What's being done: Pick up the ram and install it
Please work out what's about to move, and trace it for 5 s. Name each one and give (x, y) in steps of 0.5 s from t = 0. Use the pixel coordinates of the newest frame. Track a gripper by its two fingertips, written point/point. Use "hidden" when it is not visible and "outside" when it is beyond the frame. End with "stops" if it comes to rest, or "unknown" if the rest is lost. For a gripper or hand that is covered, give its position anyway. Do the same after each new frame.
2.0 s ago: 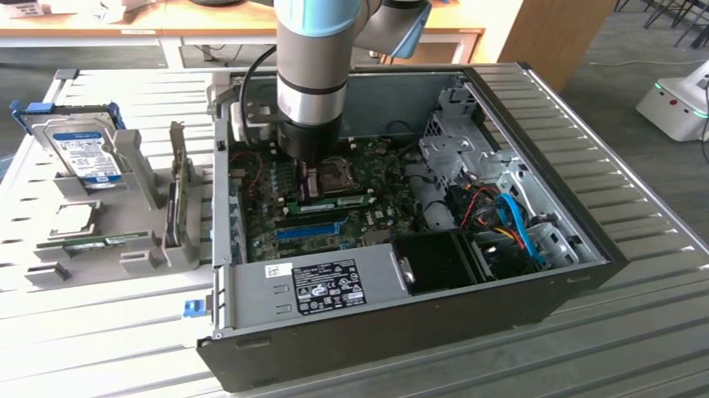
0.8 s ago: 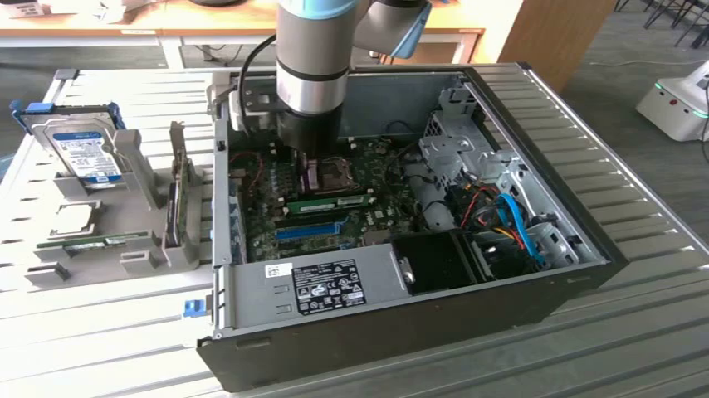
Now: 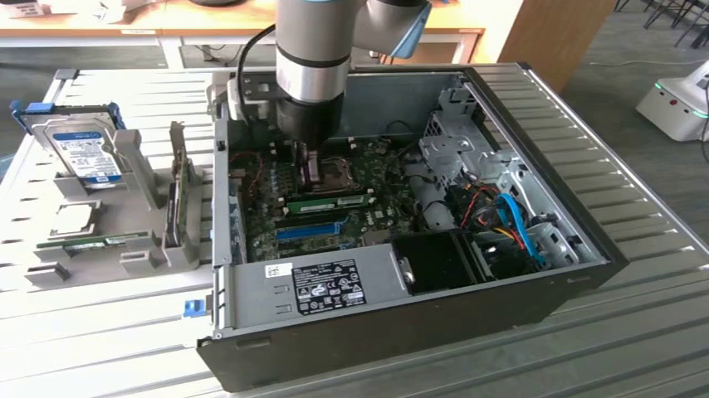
black robot gripper: (308, 196)/(307, 188) (308, 192)/(307, 184) (308, 186)/(307, 179) (308, 180)/(307, 172) (307, 172)/(306, 165) (307, 167)/(306, 159) (307, 162)/(306, 154) (307, 157)/(306, 150) (307, 153)/(306, 145) (307, 149)/(306, 141) (307, 146)/(306, 138)

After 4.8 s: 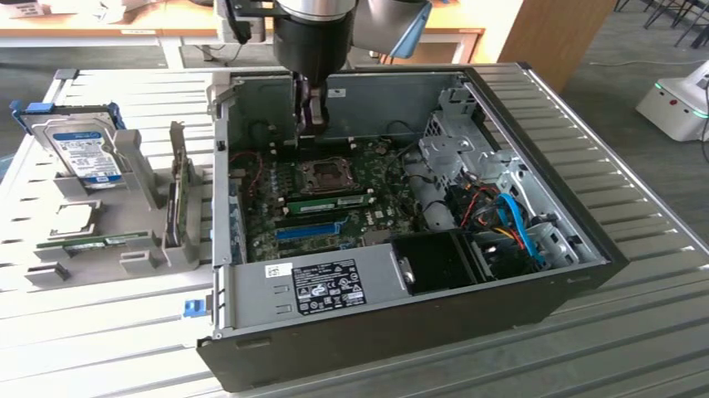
black robot gripper: (307, 147)/(306, 139) (307, 144)/(306, 137) (308, 144)/(306, 136) (309, 144)/(308, 136) (313, 144)/(312, 136) (317, 143)/(316, 136) (321, 143)/(320, 135) (326, 143)/(325, 135) (333, 143)/(331, 135) (338, 143)/(336, 135) (342, 143)/(340, 135)

